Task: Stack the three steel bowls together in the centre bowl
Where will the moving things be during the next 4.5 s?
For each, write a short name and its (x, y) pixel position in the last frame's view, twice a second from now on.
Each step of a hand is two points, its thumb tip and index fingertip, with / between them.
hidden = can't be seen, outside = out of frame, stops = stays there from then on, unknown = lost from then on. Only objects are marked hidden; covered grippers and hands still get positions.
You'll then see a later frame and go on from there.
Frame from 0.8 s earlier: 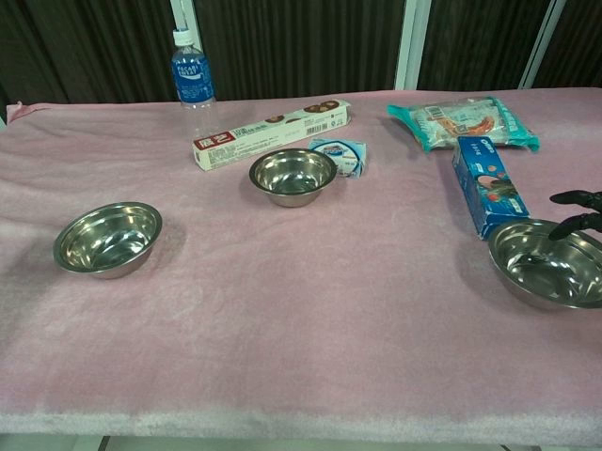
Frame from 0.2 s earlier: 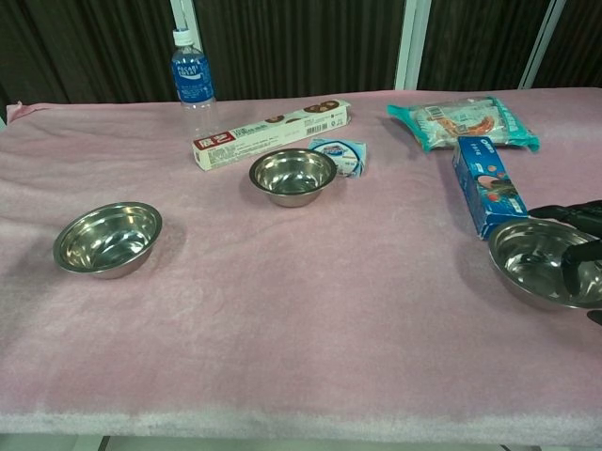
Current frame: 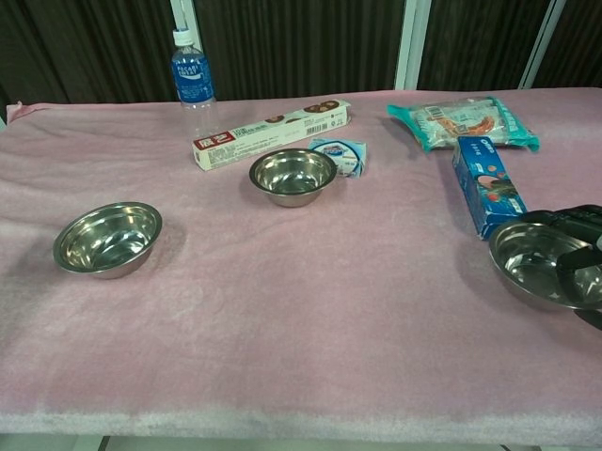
steel bowl: (554, 265) (530, 209) (387, 94) (300, 148) (293, 168) (290, 177) stops
steel bowl: (108, 240) (108, 240) (108, 240) (108, 240) (108, 240) (108, 240) (119, 236) (152, 192) (226, 157) (257, 154)
left robot hand: outside outside outside outside outside (73, 284)/(118, 215) (89, 269)/(108, 235) (126, 215)/(129, 207) (204, 177)/(206, 168) (237, 188)/(249, 132)
right robot hand: (576, 312)/(560, 266) (524, 232)/(518, 201) (364, 102)/(362, 77) (277, 158)/(272, 135) (314, 168)/(279, 106) outside outside outside outside outside

